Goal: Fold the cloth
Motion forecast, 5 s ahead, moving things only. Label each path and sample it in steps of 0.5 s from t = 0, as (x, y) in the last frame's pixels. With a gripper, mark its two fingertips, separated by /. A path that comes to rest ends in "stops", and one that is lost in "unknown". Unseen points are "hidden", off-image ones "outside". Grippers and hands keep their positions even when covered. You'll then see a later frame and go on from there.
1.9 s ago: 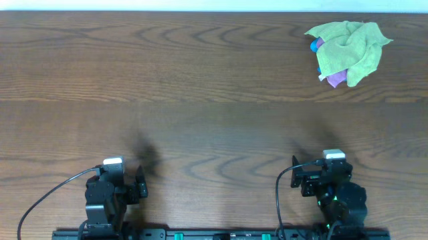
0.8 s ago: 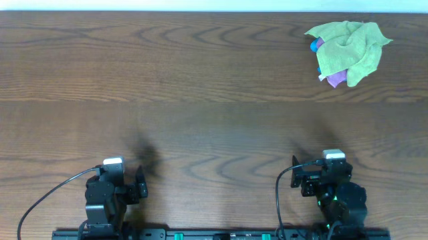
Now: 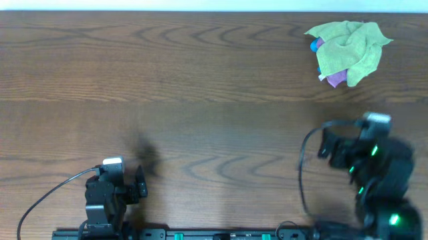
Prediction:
light green cloth: (350, 51) (350, 51) (350, 51) (349, 51) (351, 50) (327, 75) (253, 112) (240, 137) (262, 129) (267, 126) (267, 126)
robot's right gripper: (325, 129)/(364, 135) (344, 70)/(382, 81) (349, 52)/(380, 64) (354, 49)/(365, 53) (358, 46)/(358, 46) (336, 36)/(336, 36) (248, 83)/(248, 83) (241, 119)/(241, 119) (283, 81)/(288, 79) (298, 95)/(337, 93) (299, 124)/(325, 133)

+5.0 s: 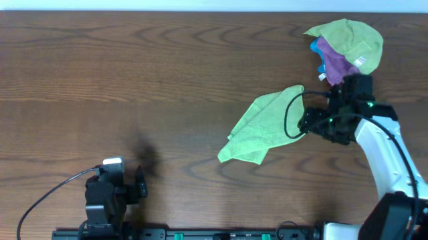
light green cloth: (267, 126) (267, 126) (267, 125) (247, 114) (227, 103) (196, 91) (233, 75) (248, 83) (257, 88) stops
robot's left gripper: (106, 170)/(139, 168) (106, 170)/(139, 168) (106, 170)/(139, 168) (106, 170)/(139, 168) (106, 170)/(139, 167) (106, 170)/(139, 167) (106, 170)/(139, 167) (106, 170)/(139, 167) (106, 170)/(139, 167) (115, 166)/(145, 160) (127, 137)/(156, 130)
robot's right gripper: (299, 124)/(325, 133) (291, 128)/(312, 137) (300, 127)/(300, 127) (276, 74)/(276, 74) (199, 55)/(199, 55) (159, 53)/(159, 53) (266, 44)/(266, 44) (304, 53)/(321, 54) (284, 69)/(300, 68) (287, 99)/(315, 96) (280, 146)/(303, 150)

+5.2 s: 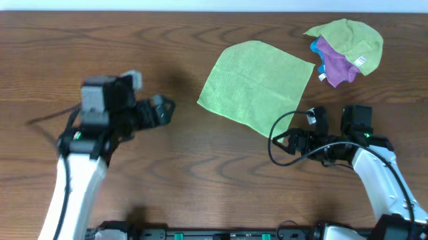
light green cloth: (257, 88) (257, 88) (257, 88) (258, 88) (258, 88) (255, 92) (243, 99) (243, 99) (244, 80) (243, 50) (240, 25)
robot's left gripper: (145, 110)/(173, 104) (185, 101)/(203, 87) (193, 100)/(209, 85) (210, 104)/(223, 94) (211, 96)/(211, 96) (205, 109)/(205, 109) (197, 124)/(197, 124) (197, 122)/(198, 122) (198, 87)/(198, 86) (199, 31)/(199, 31) outside
robot's right gripper: (275, 140)/(294, 146) (274, 137)/(291, 145) (274, 137)/(291, 145) (274, 136)/(291, 145) (277, 134)/(297, 142) (276, 139)/(294, 150) (269, 134)/(286, 147) (265, 142)/(267, 144) (275, 82)/(275, 82) (275, 28)/(275, 28) outside

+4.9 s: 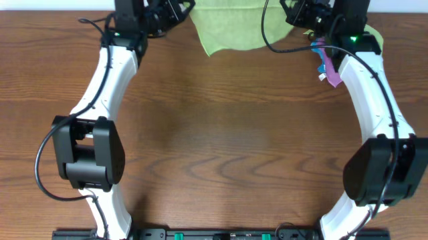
light green cloth: (241, 21) (239, 41) (237, 60) (237, 84) (242, 101) (243, 89) (244, 87) stops
robot's left gripper: (192, 2)/(193, 1) (192, 36)/(193, 36) (189, 77)/(189, 77) (197, 108)/(198, 108) (204, 128)/(204, 128) (210, 94)/(210, 94) (206, 71)/(206, 71) (205, 68)/(206, 68) (205, 73)/(205, 73) (196, 73)/(205, 70) (190, 72)/(201, 69)
robot's right gripper: outside (278, 35)/(278, 35) (278, 69)/(278, 69) (273, 100)/(273, 100) (277, 128)/(277, 128) (283, 93)/(283, 93) (280, 83)/(280, 83) (279, 81)/(279, 81) (278, 85)/(279, 85) (276, 82)/(285, 83) (282, 74)/(288, 75)

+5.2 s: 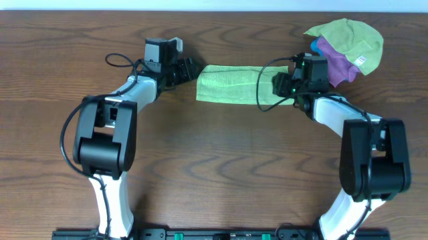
light green cloth: (244, 85) (244, 85) (244, 85) (244, 85) (244, 84) (244, 83) (244, 82) (243, 81) (242, 80) (236, 80) (229, 80)
robot's left gripper: (190, 71)/(202, 67) (207, 62)/(213, 61) (212, 79)/(213, 79) (210, 76)/(210, 76) (209, 77)/(210, 76) (209, 77)/(210, 77) (209, 78)/(210, 78) (209, 78)/(210, 78) (208, 77)/(208, 77) (207, 74)/(208, 74) (208, 73)/(208, 73)
robot's right gripper: (273, 80)/(290, 83) (272, 77)/(296, 88) (277, 87)/(299, 103) (275, 102)/(293, 120) (269, 80)/(282, 97) (275, 75)/(286, 89) (281, 76)/(289, 86) (279, 80)/(279, 80) (283, 67)/(283, 67) (255, 60)/(255, 60) (233, 70)/(233, 70)

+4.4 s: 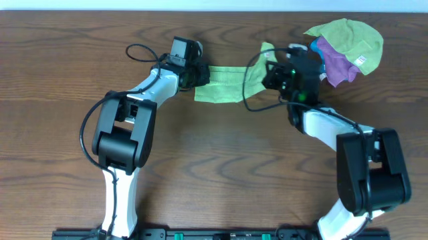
light green cloth: (238, 79) (231, 80) (224, 81) (220, 82) stops
robot's left gripper: (207, 76)/(208, 75) (207, 74)/(208, 74) (202, 69)/(202, 69) (192, 63)/(192, 63) (188, 55)/(189, 55) (183, 54)/(187, 53) (154, 61)/(181, 51) (163, 74)/(188, 61) (178, 98)/(198, 83) (186, 101)/(204, 84) (193, 102)/(211, 86)
robot's right gripper: (266, 62)/(266, 62) (240, 66)/(240, 66) (221, 71)/(221, 71) (213, 75)/(213, 75) (194, 83)/(202, 81) (187, 84)/(202, 80) (236, 82)/(264, 79) (279, 145)/(310, 137) (281, 175)/(311, 169) stops

